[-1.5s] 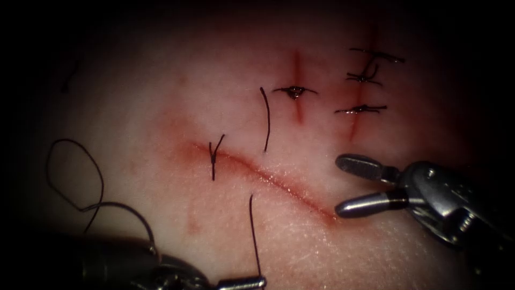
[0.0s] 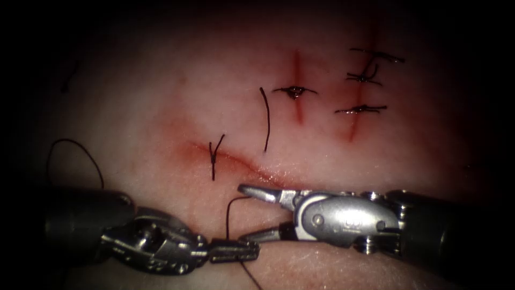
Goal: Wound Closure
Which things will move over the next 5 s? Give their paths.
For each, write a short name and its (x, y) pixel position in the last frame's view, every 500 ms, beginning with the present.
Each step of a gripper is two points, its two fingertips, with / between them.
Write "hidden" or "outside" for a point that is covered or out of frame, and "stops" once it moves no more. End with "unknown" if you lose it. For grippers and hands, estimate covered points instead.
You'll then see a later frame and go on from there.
black suture thread: (157, 200) (157, 200) (157, 200) (178, 192) (183, 188) (181, 186) (178, 187) (165, 184) (144, 174) (142, 167) (143, 165)
left gripper: (257, 247)/(257, 255) (258, 236)/(252, 263) (258, 225)/(246, 271) (267, 220)/(255, 281) (295, 234)/(284, 287) (323, 253)/(314, 289) (328, 275)/(322, 288) (255, 278)/(254, 286) (120, 232)/(122, 240) (93, 187)/(95, 195) (101, 181)/(103, 190)
right gripper: (240, 189)/(240, 239) (227, 194)/(227, 226) (215, 200)/(215, 213) (223, 158)/(223, 166) (216, 138)/(216, 145) (206, 129)/(206, 136) (206, 131)/(206, 139) (213, 142)/(213, 149) (241, 162)/(239, 196) (272, 134)/(270, 160) (242, 112)/(241, 121)

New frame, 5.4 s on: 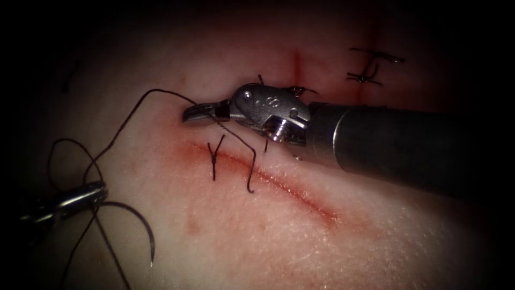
black suture thread: (143, 165) (152, 166) (160, 167) (166, 170) (162, 180) (164, 177) (169, 176) (173, 177) (178, 178) (180, 180) (187, 185)
left gripper: (104, 185)/(105, 195) (148, 177)/(149, 186) (192, 169)/(193, 177) (222, 156)/(223, 165) (195, 129)/(196, 139) (205, 94)/(205, 103) (217, 93)/(217, 103) (227, 101)/(227, 111) (235, 115)/(235, 124) (234, 151)/(233, 159) (259, 167)/(259, 174)
right gripper: (184, 113)/(183, 119) (174, 103)/(174, 121) (164, 94)/(164, 123) (161, 95)/(162, 134) (190, 141)/(190, 181) (196, 153)/(199, 196) (202, 142)/(209, 181) (211, 127)/(220, 161) (218, 114)/(228, 144) (218, 110)/(220, 138) (256, 116)/(242, 147)

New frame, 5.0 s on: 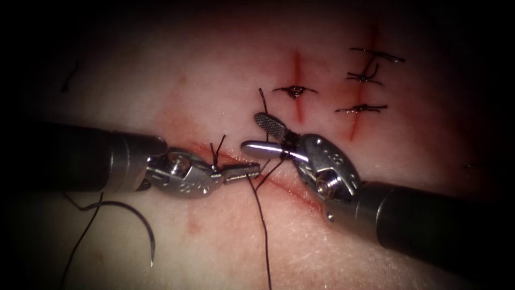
black suture thread: (187, 185) (191, 183) (190, 179) (189, 179) (185, 181) (178, 187) (184, 174) (190, 162) (189, 160) (184, 162) (185, 162)
curved suture needle: (135, 224) (135, 224) (135, 224) (135, 224) (135, 224) (135, 224) (134, 227) (133, 229) (131, 231) stops
left gripper: (259, 167)/(259, 174) (266, 151)/(266, 158) (272, 151)/(272, 159) (273, 152)/(273, 160) (265, 151)/(265, 159) (243, 131)/(243, 140) (264, 72)/(263, 80) (284, 13)/(283, 19) outside outside outside
right gripper: (256, 116)/(242, 147) (279, 115)/(260, 145) (283, 100)/(259, 125) (273, 93)/(254, 112) (257, 108)/(254, 112) (248, 141)/(245, 145) (247, 172)/(242, 176) (245, 202)/(239, 206) (232, 210)/(226, 214) (211, 241)/(204, 245) (210, 246)/(204, 250)

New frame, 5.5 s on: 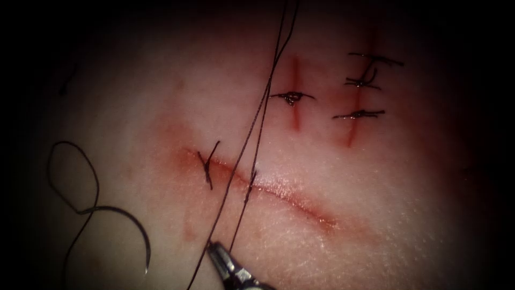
black suture thread: (187, 161) (171, 171) (155, 186) (153, 197) (154, 205) (155, 205) (160, 205) (163, 206) (164, 208) (159, 209) (156, 211)
left gripper: outside (229, 45)/(228, 54) (189, 105)/(187, 116) (187, 151)/(185, 163) (190, 192)/(188, 203) (200, 181)/(198, 192) (212, 161)/(211, 170) (218, 158)/(217, 166) (217, 160)/(216, 169) (214, 169)/(213, 178) (196, 229)/(193, 238)
right gripper: (216, 242)/(209, 247) outside (309, 226)/(286, 275) (271, 198)/(255, 233) (209, 151)/(204, 163) (181, 145)/(179, 154) (183, 177)/(184, 185) (192, 227)/(200, 238) (204, 248)/(234, 279) (212, 253)/(217, 259) (224, 222)/(229, 230)

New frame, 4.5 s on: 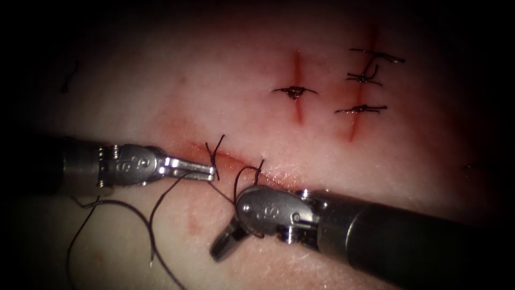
black suture thread: (159, 209) (156, 211) (151, 221) (156, 215) (161, 211) (162, 210) (160, 209) (162, 200) (165, 188) (157, 187) (155, 185)
curved suture needle: (134, 224) (134, 224) (133, 234) stops
left gripper: (214, 169)/(213, 178) (196, 229)/(193, 238) (190, 284)/(187, 289) outside outside outside outside outside (197, 215)/(194, 229) (177, 191)/(173, 205) (172, 165)/(169, 180)
right gripper: (212, 253)/(217, 259) (224, 222)/(229, 230) (241, 172)/(245, 180) (256, 154)/(260, 162) (261, 141)/(265, 148) (256, 138)/(260, 145) (252, 116)/(259, 138) (267, 73)/(274, 111) (286, 37)/(288, 72) (223, 63)/(223, 71) (182, 109)/(184, 115)

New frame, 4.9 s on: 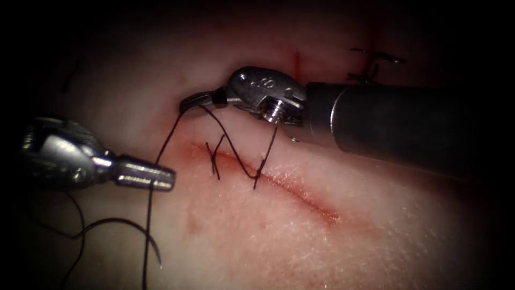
black suture thread: (156, 187) (152, 176) (159, 181) (169, 191) (178, 199) (181, 201) (186, 204) (188, 205) stops
left gripper: (175, 174)/(171, 189) (161, 128)/(159, 142) (190, 138)/(188, 150) (229, 160)/(227, 172) (261, 180)/(259, 190) (265, 184)/(264, 194) (273, 181)/(272, 192) (276, 184)/(274, 194) (278, 188)/(276, 198) (279, 192)/(277, 201) (272, 189)/(270, 199)
right gripper: (180, 105)/(182, 111) (188, 124)/(191, 132) (195, 122)/(197, 130) (201, 114)/(201, 122) (215, 105)/(209, 116) (260, 91)/(230, 118) (292, 96)/(256, 125) (303, 99)/(267, 124) (310, 102)/(273, 121) (317, 104)/(280, 117) (308, 114)/(286, 122)

